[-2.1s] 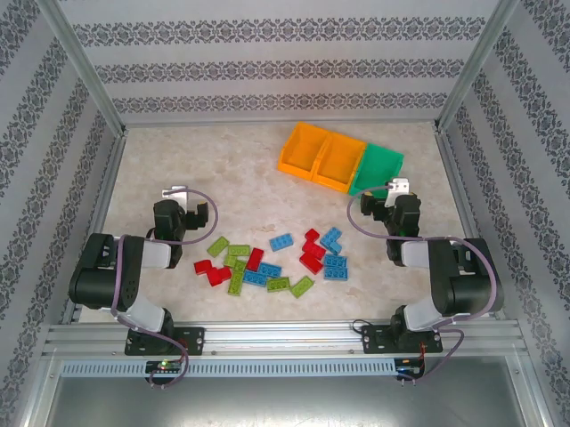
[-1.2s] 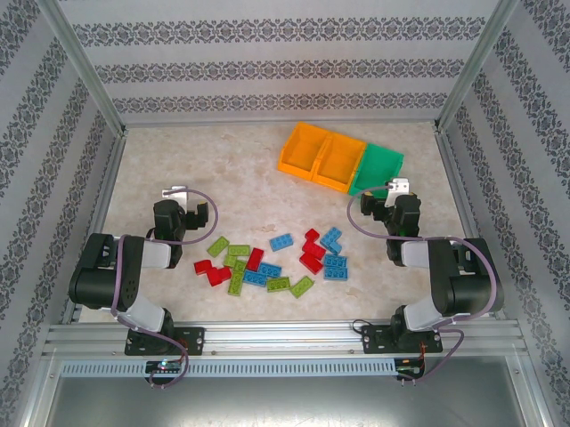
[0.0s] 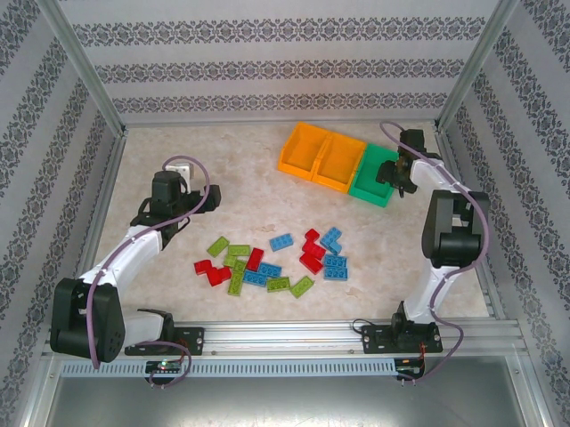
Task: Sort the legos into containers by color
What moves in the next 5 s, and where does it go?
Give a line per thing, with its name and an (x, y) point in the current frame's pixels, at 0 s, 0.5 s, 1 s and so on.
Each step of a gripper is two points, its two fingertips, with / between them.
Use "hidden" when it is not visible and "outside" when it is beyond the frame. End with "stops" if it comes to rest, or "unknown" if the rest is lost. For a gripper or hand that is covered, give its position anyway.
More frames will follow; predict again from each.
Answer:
orange bin: (303, 151) (283, 159) (265, 181) stops
orange bin: (339, 162) (321, 167) (305, 181) stops
green bin: (377, 174) (359, 176) (345, 182) stops
robot's left gripper: (184, 192)/(214, 190) (183, 197)/(213, 194) (181, 200)/(211, 197) (181, 201)/(211, 198) (197, 207)/(226, 206) (210, 208)/(238, 210) (210, 208)/(238, 210) (210, 206)/(239, 208) (211, 207)/(240, 210) (200, 223)/(231, 222) (204, 246)/(231, 241)
robot's right gripper: (384, 179)/(402, 185) (374, 180)/(378, 180) (360, 184)/(363, 184) (350, 181)/(374, 180) (327, 237)/(348, 233) (326, 249)/(342, 245) (330, 250)/(342, 246) (337, 240)/(343, 238) (345, 190)/(351, 191) (338, 187)/(351, 190) (332, 186)/(352, 190)

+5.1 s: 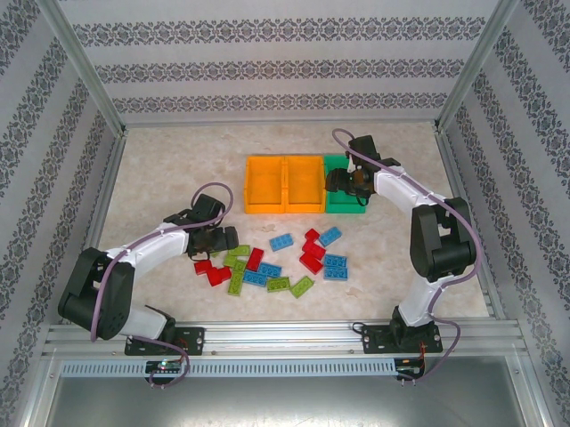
long lime green brick: (217, 246) (216, 247) (216, 247) (230, 205) (256, 183) (262, 184) (263, 187) stops
robot's left gripper: (204, 247)/(231, 242) (205, 249)/(226, 246) (208, 248)/(218, 246) (223, 212)/(231, 210) (255, 176)/(264, 175) (256, 182)/(279, 181) (212, 201)/(244, 198) (190, 215)/(223, 210) (189, 215)/(222, 210) (181, 236)/(214, 228) (176, 261)/(207, 249)
robot's right gripper: (332, 186)/(352, 190) (332, 186)/(352, 190) (332, 187)/(353, 191) (333, 186)/(354, 190) (332, 198)/(353, 202) (330, 199)/(354, 202) (279, 242)/(304, 233) (271, 250)/(296, 240) (276, 246)/(291, 240) (318, 197)/(335, 197) (338, 191)/(354, 192)

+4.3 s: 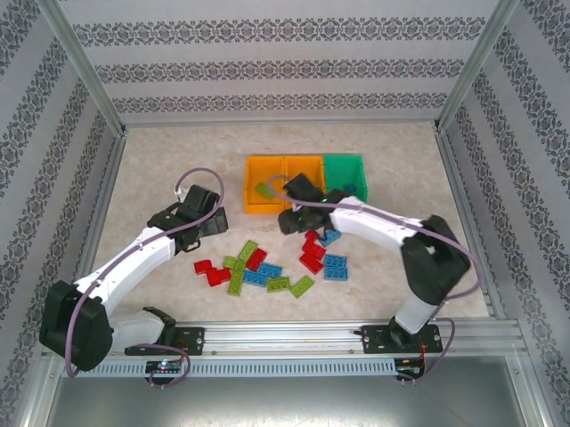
small red brick: (203, 266) hidden hidden hidden hidden hidden (211, 243) (211, 243) hidden hidden hidden
robot's left gripper: (184, 225)/(217, 218) (177, 252)/(209, 242) (177, 265)/(207, 251) (186, 278)/(213, 264) (194, 274)/(215, 263) (201, 260)/(215, 253) (202, 246)/(223, 236) (199, 233)/(225, 228) (204, 250)/(226, 245) (209, 244)/(222, 241) (239, 230)/(251, 229)
robot's right gripper: (287, 225)/(303, 221) (334, 191)/(351, 192) (335, 186)/(357, 188) (329, 183)/(353, 186) (329, 184)/(353, 188) (330, 185)/(354, 189) (332, 184)/(356, 188) (332, 188)/(356, 193) (333, 189)/(357, 193) (335, 187)/(359, 192) (347, 193)/(372, 199)

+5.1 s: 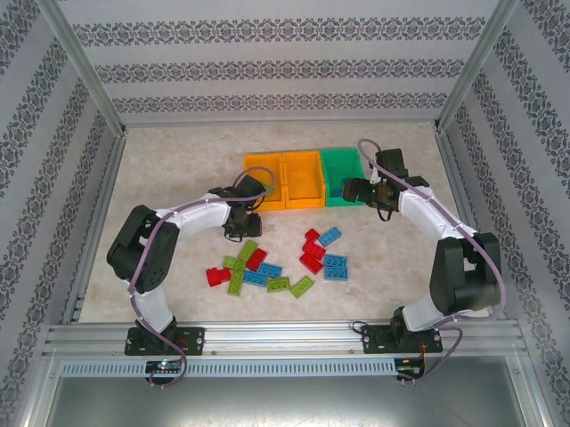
robot's left gripper: (243, 233)/(255, 232) (242, 234)/(261, 234) (242, 224)/(259, 230) (250, 230)/(256, 233) (276, 190)/(282, 192) (298, 182)/(306, 182) (286, 184)/(310, 181) (265, 188)/(293, 182) (240, 201)/(268, 193) (208, 232)/(239, 223) (201, 273)/(230, 262)
robot's right gripper: (349, 194)/(374, 200) (351, 195)/(376, 201) (351, 196)/(376, 203) (351, 196)/(377, 203) (335, 215)/(360, 216) (313, 232)/(336, 227) (301, 239)/(320, 230) (303, 240)/(318, 232) (306, 234)/(313, 230) (300, 185)/(307, 184) (290, 179)/(304, 178)

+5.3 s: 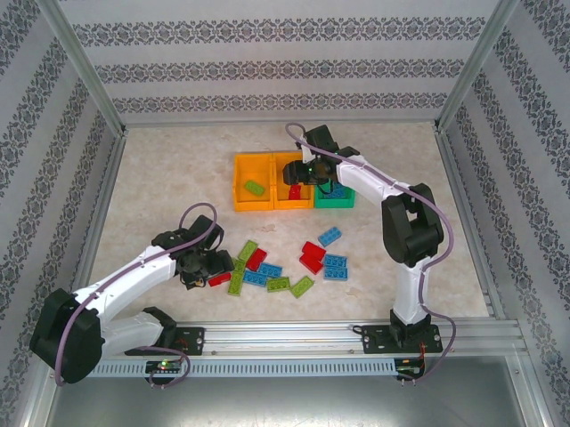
small red brick: (214, 277) (214, 277) (212, 277) hidden hidden hidden hidden hidden (287, 173) stops
long red brick: (313, 250) (313, 250) (313, 250) (313, 250) (313, 250) hidden hidden hidden (300, 240) hidden hidden
robot's left gripper: (202, 280)/(227, 270) (203, 286)/(219, 279) (206, 282)/(219, 277) (208, 269)/(217, 265) (255, 200)/(264, 198) (289, 176)/(298, 175) (280, 180)/(300, 177) (262, 189)/(282, 185) (250, 195)/(270, 190) (244, 197)/(265, 192) (229, 201)/(251, 194)
robot's right gripper: (288, 178)/(305, 177) (292, 174)/(310, 174) (299, 180)/(317, 180) (319, 200)/(338, 198) (314, 234)/(333, 230) (308, 245)/(326, 239) (302, 254)/(319, 246) (292, 253)/(309, 246) (283, 242)/(301, 235) (287, 244)/(304, 232) (292, 242)/(301, 235)

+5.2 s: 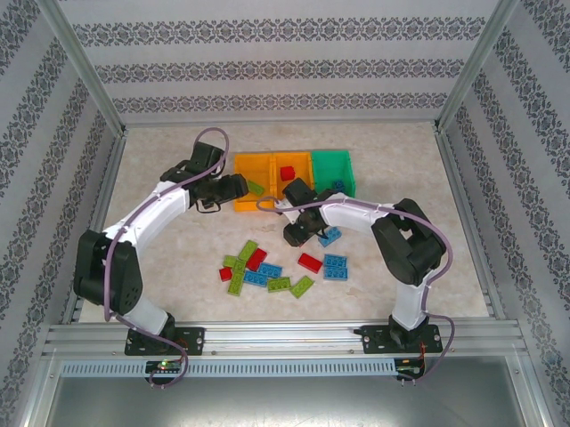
long lime green brick: (248, 251) (248, 251) (248, 251) (247, 251) (247, 250) (238, 241) (238, 241) (240, 240) (247, 210) (254, 186) (256, 181)
robot's left gripper: (222, 198)/(243, 191) (225, 213)/(248, 213) (243, 232)/(264, 238) (234, 242)/(252, 247) (232, 246)/(248, 249) (222, 239)/(239, 240) (229, 238)/(248, 239) (233, 241)/(245, 242) (241, 219)/(250, 219) (247, 176)/(256, 176) (244, 177)/(264, 177)
robot's right gripper: (292, 239)/(299, 233) (294, 185)/(302, 184) (289, 171)/(303, 173) (289, 172)/(304, 175) (288, 172)/(304, 175) (291, 175)/(307, 178) (291, 174)/(307, 177) (309, 187)/(331, 189) (330, 220)/(354, 228) (322, 227)/(344, 236) (321, 235)/(338, 241)

